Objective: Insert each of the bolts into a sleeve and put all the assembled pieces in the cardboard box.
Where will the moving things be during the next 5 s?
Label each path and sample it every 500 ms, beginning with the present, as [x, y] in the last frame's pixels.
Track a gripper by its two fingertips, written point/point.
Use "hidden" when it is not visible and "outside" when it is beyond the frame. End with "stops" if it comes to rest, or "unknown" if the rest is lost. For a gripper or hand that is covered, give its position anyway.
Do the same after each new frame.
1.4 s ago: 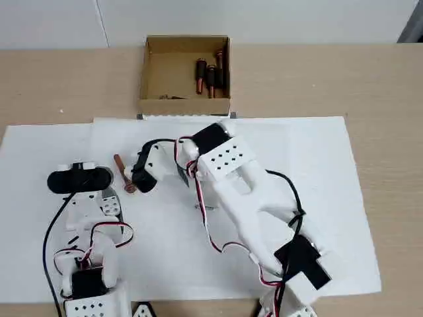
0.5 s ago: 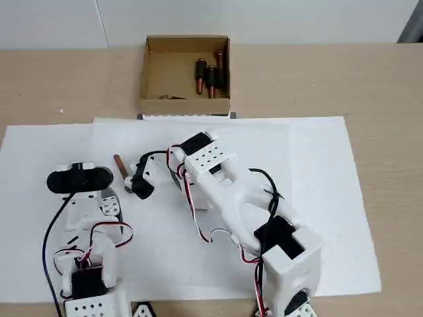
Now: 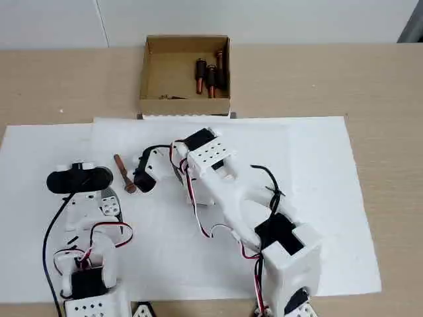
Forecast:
copper bolt: [125, 174] [125, 174] [125, 174] [125, 174] [125, 174] [125, 174] [124, 176] [122, 175] [123, 163] [125, 147] [124, 147]
left gripper: [103, 181]/[108, 185] [101, 176]/[107, 178] [99, 170]/[106, 172] [96, 165]/[104, 165] [102, 168]/[117, 164] [108, 171]/[130, 163] [114, 182]/[131, 177] [116, 180]/[127, 177] [122, 167]/[129, 161] [128, 152]/[130, 142] [126, 153]/[128, 142]
right gripper: [200, 199]/[199, 189] [229, 203]/[231, 193] [259, 206]/[264, 197] [289, 209]/[296, 201] [306, 208]/[315, 203] [323, 207]/[334, 206] stops

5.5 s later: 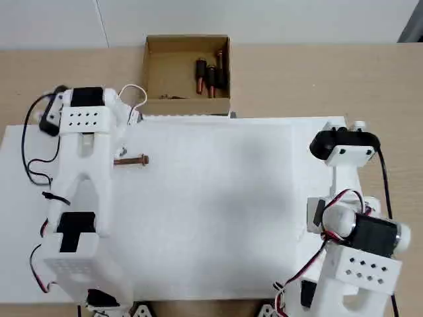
copper bolt: [128, 161] [128, 161] [128, 161] [128, 161] [128, 160] hidden hidden hidden [170, 110] [161, 121] [161, 139]
left gripper: [118, 157]/[126, 149] [117, 150]/[150, 143] [110, 153]/[137, 172] [116, 153]/[133, 171] [127, 153]/[134, 167] [130, 151]/[133, 159] [141, 137]/[147, 143] [152, 123]/[161, 126] [163, 108]/[174, 110] [156, 118]/[167, 118] [151, 132]/[164, 130]
right gripper: [325, 207]/[336, 207] [325, 207]/[336, 207] [325, 207]/[336, 207] [325, 207]/[336, 207] [325, 207]/[336, 207] [325, 207]/[336, 207] [311, 194]/[323, 193] [298, 180]/[310, 178] [284, 166]/[297, 163] [256, 169]/[268, 164] [220, 179]/[232, 173]

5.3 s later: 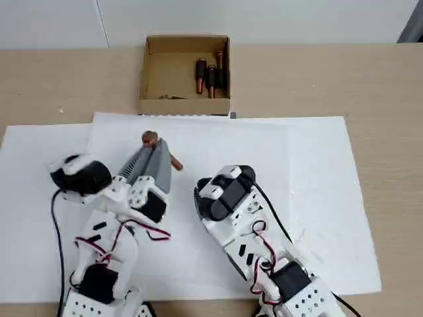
copper bolt: [162, 151] [175, 161] [189, 174] [201, 189] [208, 192] [220, 189] [250, 167] [260, 128] [243, 75] hidden [187, 78]
left gripper: [149, 141]/[162, 139] [161, 151]/[175, 148] [175, 163]/[189, 161] [190, 178]/[203, 178] [180, 173]/[196, 175] [166, 166]/[183, 169] [149, 171]/[158, 172] [139, 176]/[144, 177] [139, 180]/[144, 182] stops
right gripper: [197, 187]/[209, 180] [196, 189]/[208, 181] [195, 190]/[207, 182] [195, 191]/[207, 183] [198, 191]/[210, 183] [208, 185]/[220, 178] [237, 161]/[250, 155] [248, 122]/[260, 118] [225, 72]/[236, 68] [188, 64]/[201, 58] [185, 64]/[205, 51]

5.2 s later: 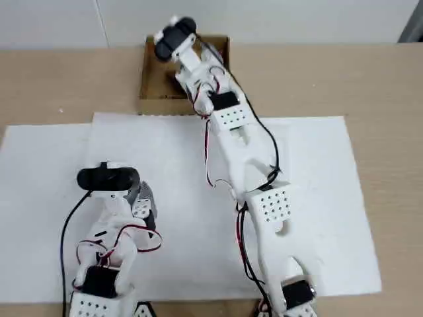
copper bolt: [187, 78] [172, 93] stops
black sleeve: [184, 81] [174, 93] stops
right gripper: [183, 65]/[207, 49] [182, 41]/[202, 26] [194, 40]/[213, 30] [259, 34]/[276, 27] [306, 92]/[321, 88] [315, 178]/[325, 177] [291, 201]/[299, 200] [282, 204]/[288, 203] stops

